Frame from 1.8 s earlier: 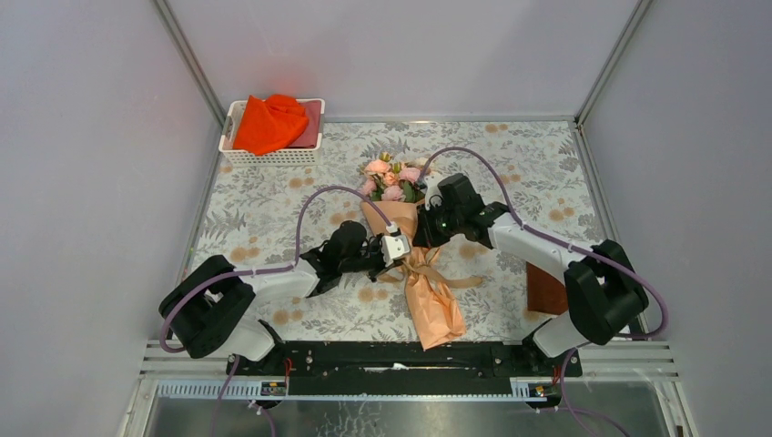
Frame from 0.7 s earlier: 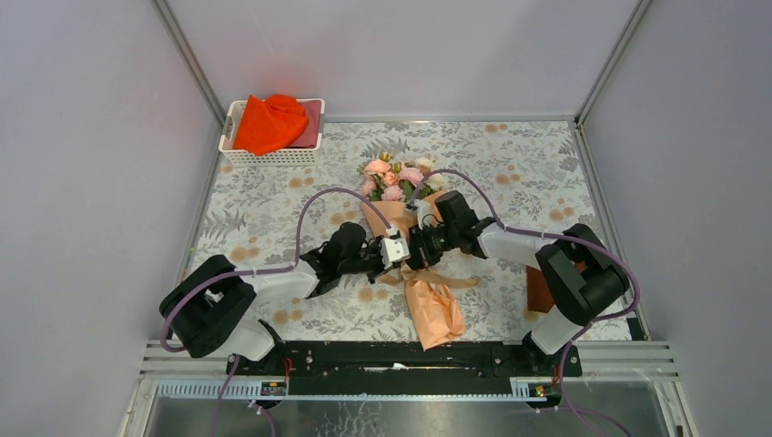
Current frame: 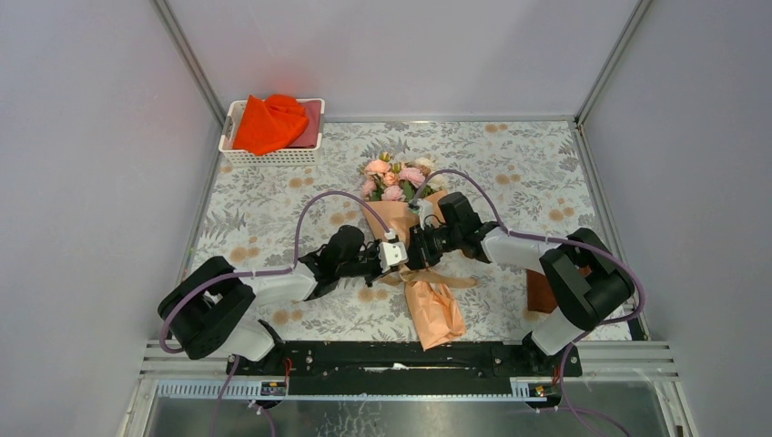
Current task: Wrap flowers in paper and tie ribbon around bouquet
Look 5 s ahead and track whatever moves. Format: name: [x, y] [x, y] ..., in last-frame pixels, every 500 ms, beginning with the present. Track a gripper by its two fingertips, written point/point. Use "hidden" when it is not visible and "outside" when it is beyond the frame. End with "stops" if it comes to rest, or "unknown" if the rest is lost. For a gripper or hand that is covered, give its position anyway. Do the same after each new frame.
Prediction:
robot's right gripper: [400, 268]/[401, 267] [398, 270]/[402, 268] [400, 270]/[400, 270] [407, 267]/[407, 267] [408, 264]/[408, 264] [409, 265]/[409, 265] [413, 264]/[414, 263] [415, 261]/[415, 261] [413, 262]/[413, 262] [416, 263]/[417, 263] [414, 259]/[420, 256]

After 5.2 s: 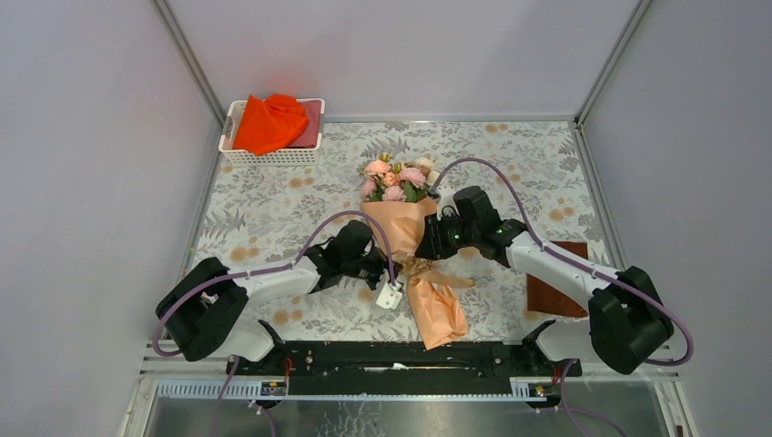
robot's left gripper: [403, 268]/[403, 268] [402, 269]/[402, 269] [402, 269]/[402, 269] [401, 270]/[401, 270] [401, 270]/[401, 270] [401, 270]/[401, 270] [401, 270]/[401, 270] [401, 270]/[401, 270] [401, 269]/[398, 275] [390, 250]/[388, 276] [393, 261]/[394, 269]

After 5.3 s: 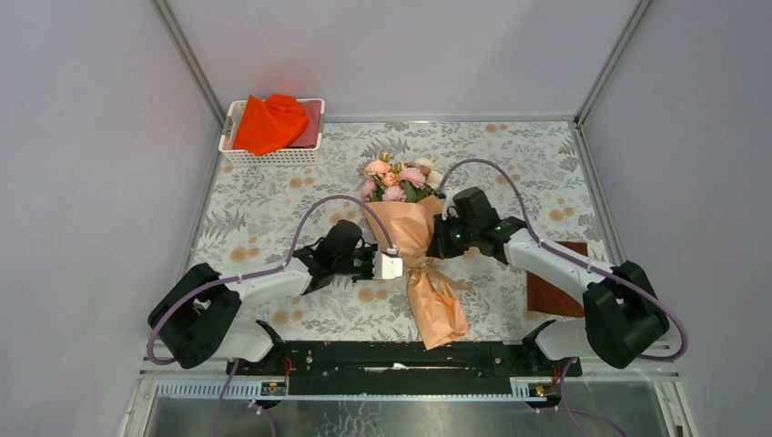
flower bouquet in peach paper: [415, 246] [405, 242] [397, 239] [397, 239] [397, 239] [397, 241] [395, 250] stops
tan ribbon: [432, 273] [408, 269] [388, 267] [388, 267] [386, 268] [386, 270] [388, 279] stops
robot's left gripper: [384, 265]/[384, 265] [358, 262]/[358, 262] [340, 254]/[340, 254] [339, 258]/[339, 258] stops
robot's right gripper: [429, 253]/[429, 253] [460, 265]/[460, 265] [465, 266]/[465, 266] [417, 264]/[425, 262] [383, 281]/[391, 277] [390, 286]/[390, 286] [409, 312]/[410, 312] [410, 265]/[427, 263] [407, 273]/[419, 274] [418, 284]/[418, 284] [426, 286]/[426, 286]

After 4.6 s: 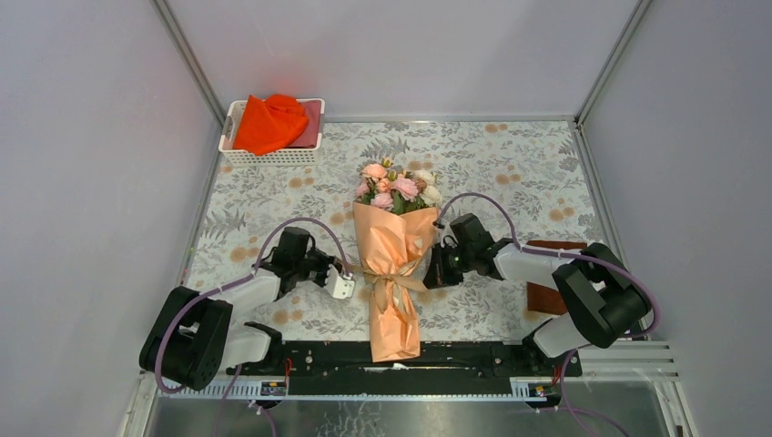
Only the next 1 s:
robot's left gripper: [336, 258]/[336, 258] [335, 263]/[335, 263] [322, 234]/[334, 266]
robot's right gripper: [423, 286]/[423, 286] [427, 285]/[427, 285] [451, 229]/[481, 227]

